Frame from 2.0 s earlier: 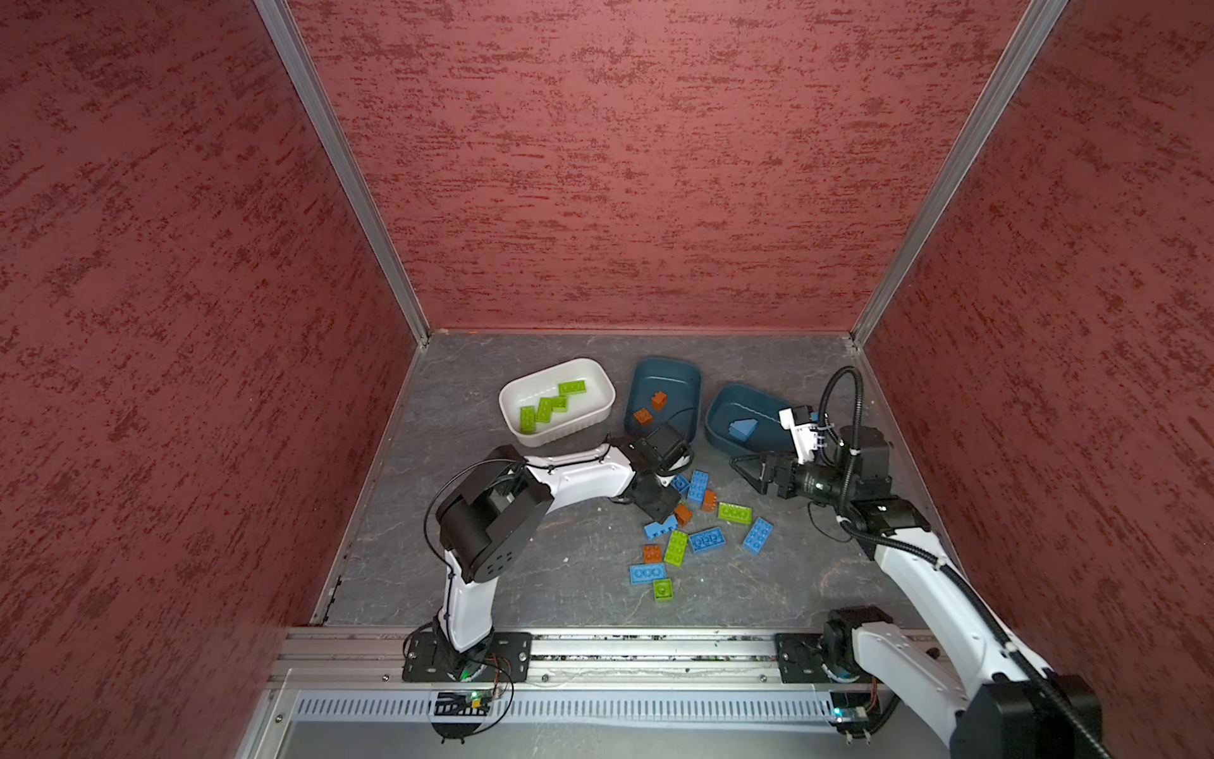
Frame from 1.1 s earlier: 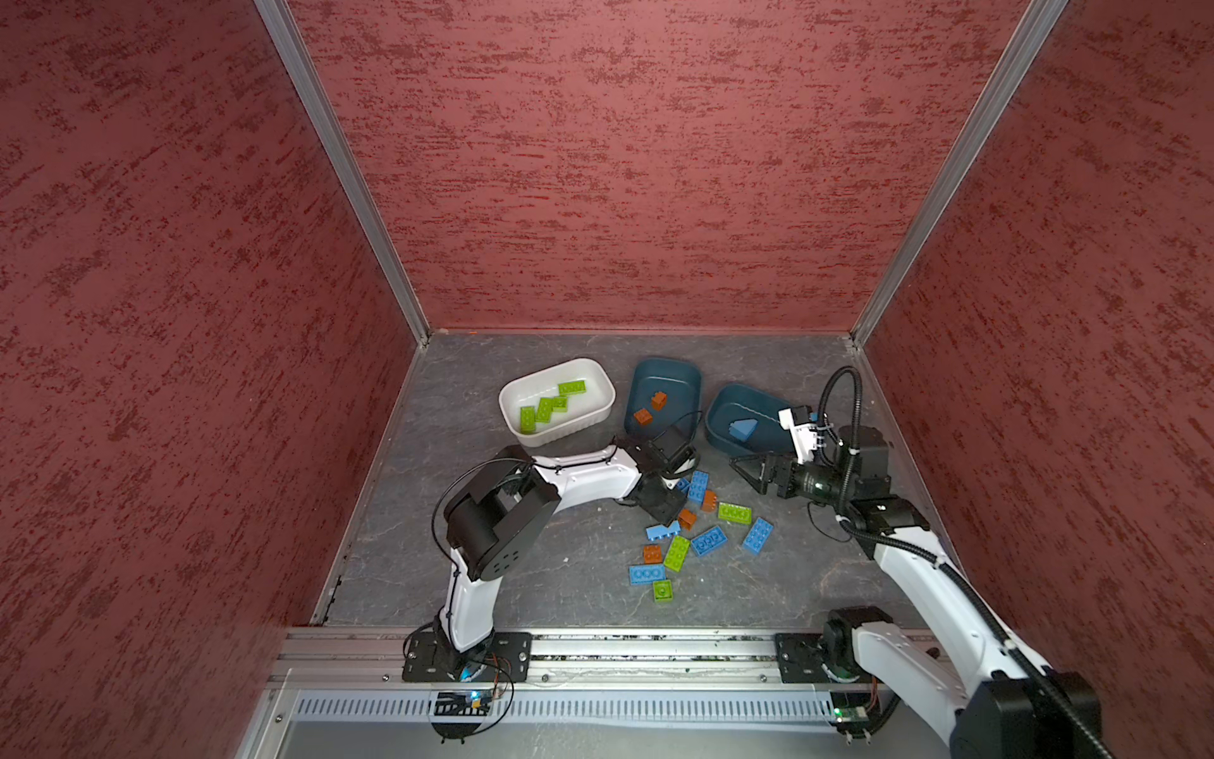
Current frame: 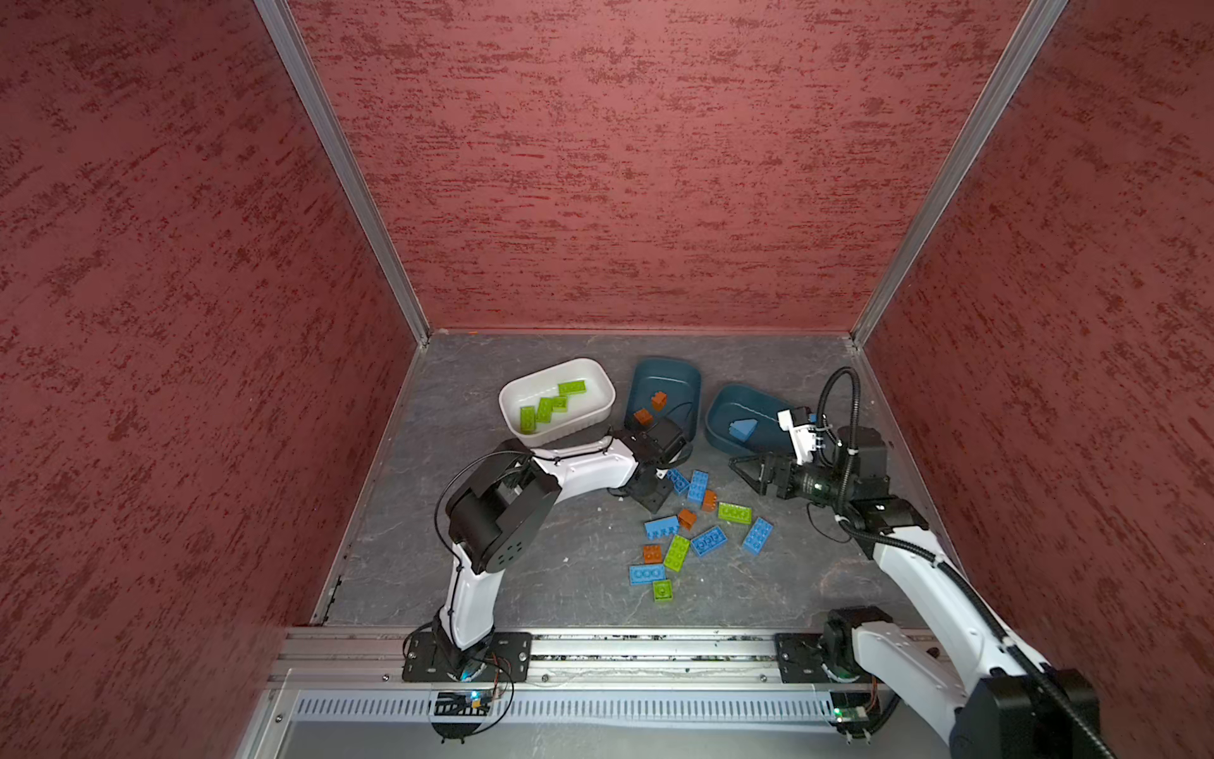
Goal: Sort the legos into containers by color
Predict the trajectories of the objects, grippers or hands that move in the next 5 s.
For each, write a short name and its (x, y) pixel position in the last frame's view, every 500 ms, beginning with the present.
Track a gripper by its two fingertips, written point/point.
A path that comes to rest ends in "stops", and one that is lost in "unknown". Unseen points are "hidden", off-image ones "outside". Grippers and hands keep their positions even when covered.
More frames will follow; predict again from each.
blue lego brick: (660, 528) (660, 528) (660, 528) (660, 528) (660, 528) (660, 528) (660, 528) (660, 528) (660, 526) (667, 507) (708, 452)
robot's left gripper: (640, 487)/(659, 501) (639, 488)/(651, 497) (605, 420)/(619, 426) (577, 380)/(591, 384) (577, 390)/(595, 398) (572, 377)/(609, 387) (568, 443)/(606, 444) (560, 460)/(596, 454) (554, 464)/(590, 456) (556, 463)/(591, 454) (564, 459)/(596, 450)
robot's right gripper: (729, 463)/(752, 461) (729, 462)/(752, 461) (719, 455)/(738, 454) (709, 457)/(728, 454) (708, 457)/(728, 456) (697, 465)/(718, 455) (671, 509)/(688, 479) (660, 537)/(668, 505) (658, 537)/(660, 516) (657, 522)/(658, 512) (732, 422)/(739, 414)

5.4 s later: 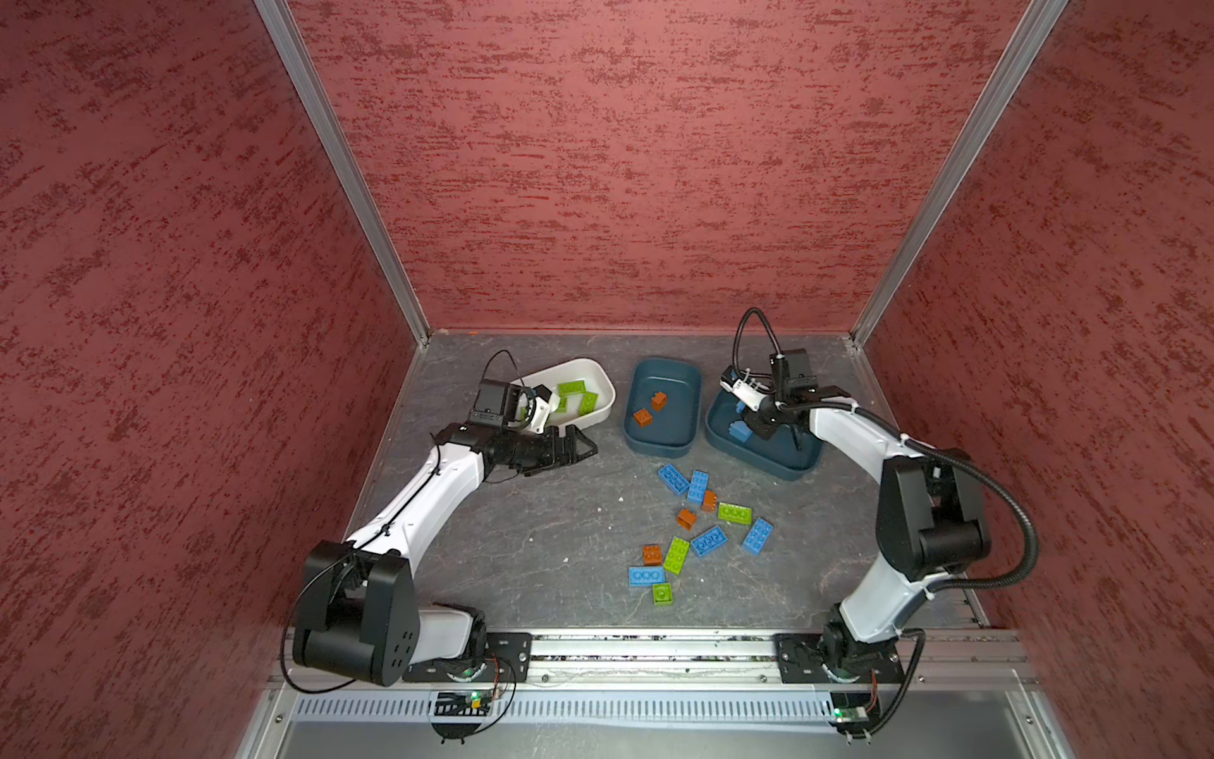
blue lego brick: (671, 476) (671, 476) (671, 476) (671, 476) (671, 476) (671, 475) (695, 447) (752, 420) (769, 427) stops
robot's right gripper: (744, 416)/(750, 409) (734, 414)/(748, 394) (698, 471)/(713, 444) (672, 493)/(689, 472) (661, 486)/(674, 469) (664, 489)/(672, 480) (676, 457)/(685, 446) (759, 413)/(771, 406) (753, 422)/(773, 405) (677, 480)/(689, 450) (660, 554)/(663, 521)

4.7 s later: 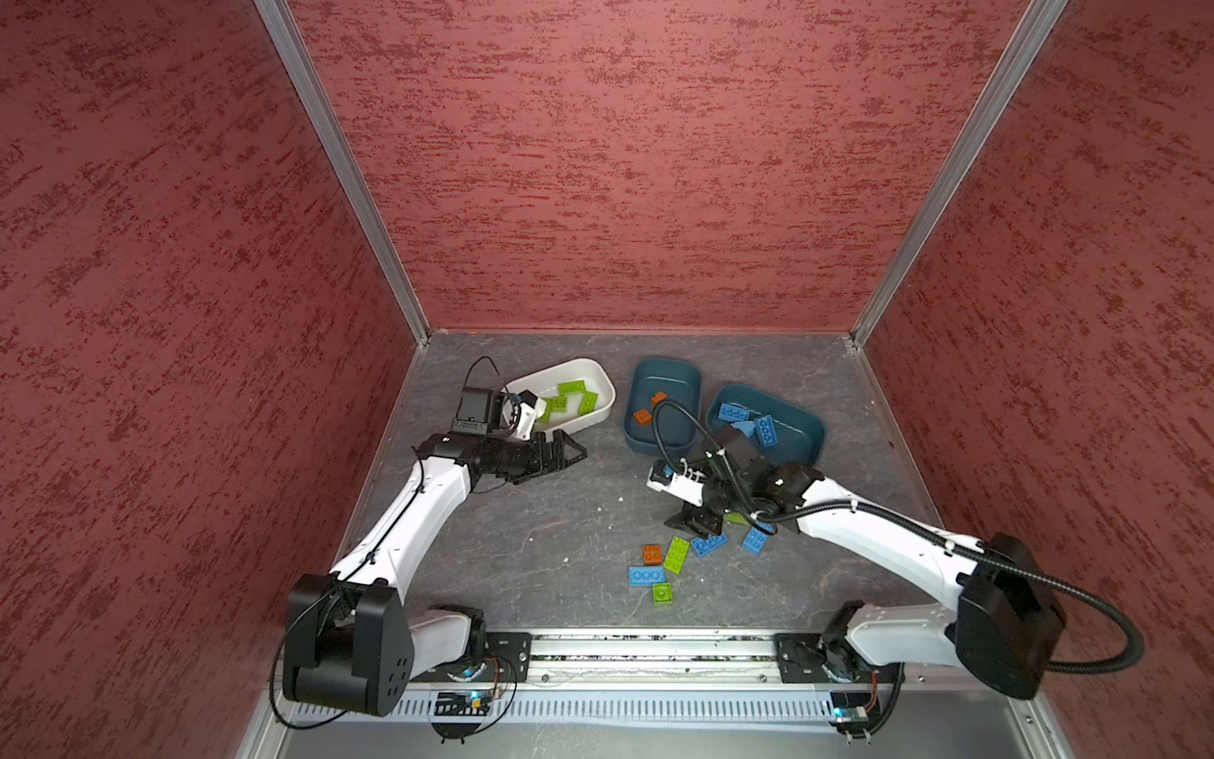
small orange lego brick: (651, 554) (651, 554) (649, 552) (654, 512) (667, 439) (663, 406) (661, 416) stops
blue lego brick: (645, 575) (645, 575) (643, 569) (643, 575) (643, 577) (643, 577) (643, 577) (643, 577) (643, 576) (649, 546) (709, 469)
robot's right gripper: (667, 524)/(674, 491) (659, 564)/(660, 532) (654, 564)/(653, 543) (646, 549)/(646, 534) (678, 424)/(684, 412) (667, 415)/(675, 398) (653, 464)/(659, 434) (634, 571)/(630, 535) (641, 595)/(635, 563) (642, 570)/(640, 556) (704, 457)/(708, 444)

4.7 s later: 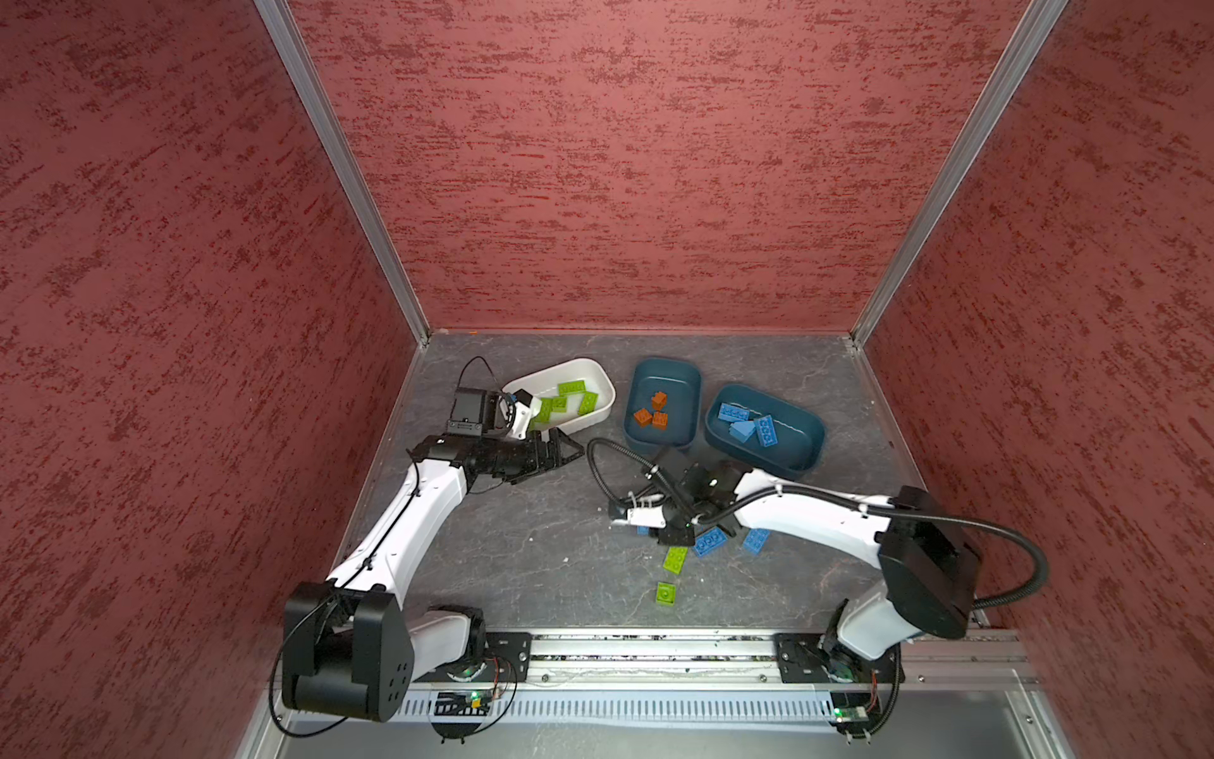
blue lego brick: (653, 528) (747, 431) hidden hidden hidden hidden hidden (766, 452) (766, 452) (766, 452) hidden
blue lego brick: hidden (696, 488) (696, 488) (696, 488) (696, 488) (696, 489) hidden (782, 429) (777, 434) (768, 442) hidden
robot's right gripper: (653, 533)/(652, 519) (739, 434)/(746, 423) (752, 439)/(765, 421) (707, 451)/(727, 437) (687, 479)/(715, 481) (686, 485)/(702, 485) (691, 479)/(705, 479) (764, 421)/(779, 422) (758, 432)/(774, 429) (743, 425)/(771, 420) (695, 492)/(720, 483)

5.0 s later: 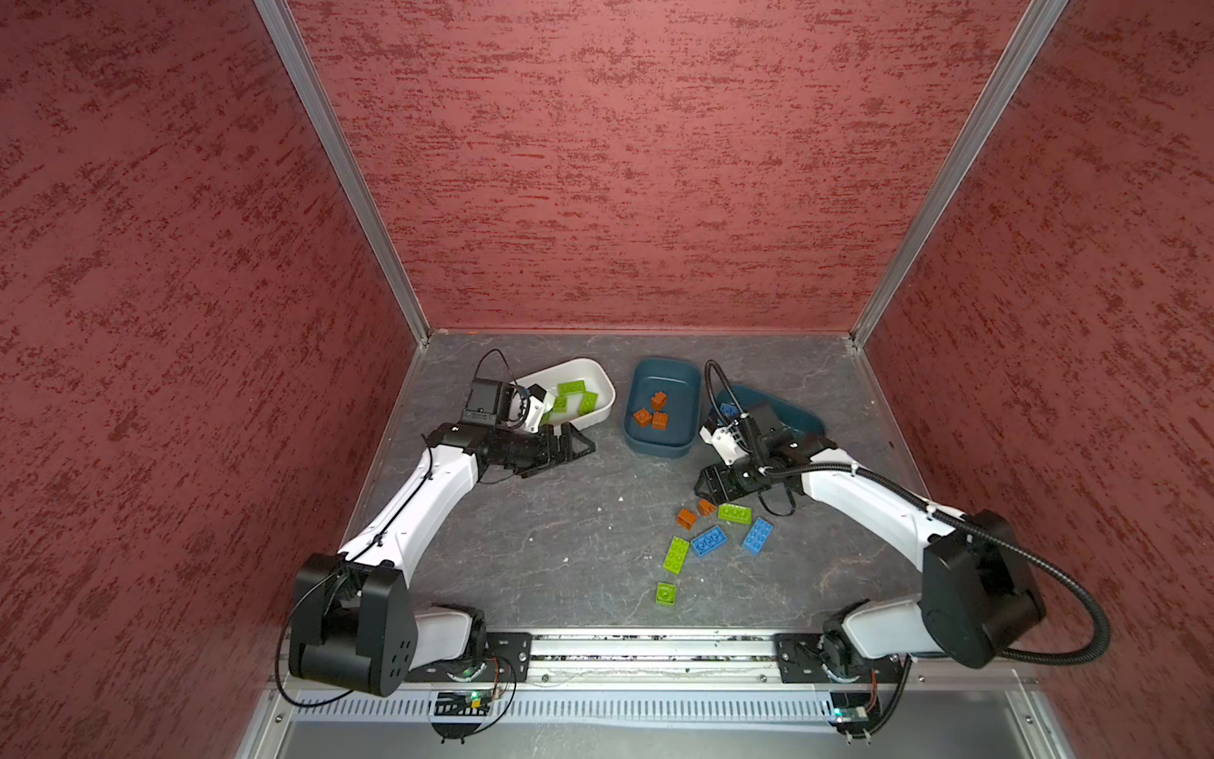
small orange lego brick: (685, 516) hidden hidden (677, 481) (673, 407) (651, 397) (641, 398) stops
robot's right gripper: (695, 492)/(720, 483) (668, 522)/(686, 509) (677, 526)/(688, 518) (670, 480)/(678, 474) (670, 403)/(678, 400) (648, 395)/(657, 393) (648, 401)/(668, 396) (665, 490)/(693, 484) (661, 536)/(696, 538) (659, 554)/(691, 557) (654, 551)/(678, 552)

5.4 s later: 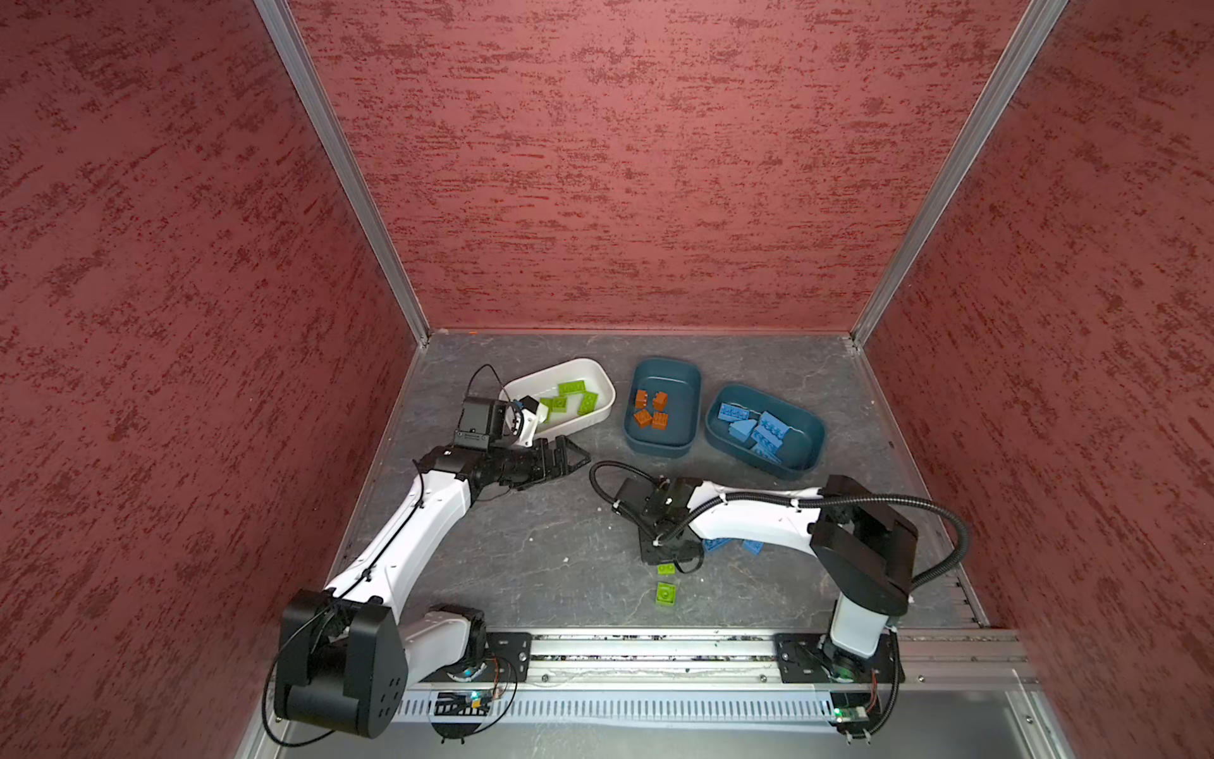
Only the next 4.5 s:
long green lego brick: (666, 556) (660, 509) (628, 425) (596, 394) stops
robot's right gripper: (656, 556)/(673, 554) (654, 518)/(669, 517) (611, 404)/(624, 404) (591, 375)/(602, 373) (592, 376)/(617, 372) (620, 452)/(654, 445) (641, 568)/(683, 566) (650, 600)/(686, 601) (659, 594)/(674, 594) (643, 479)/(658, 481)

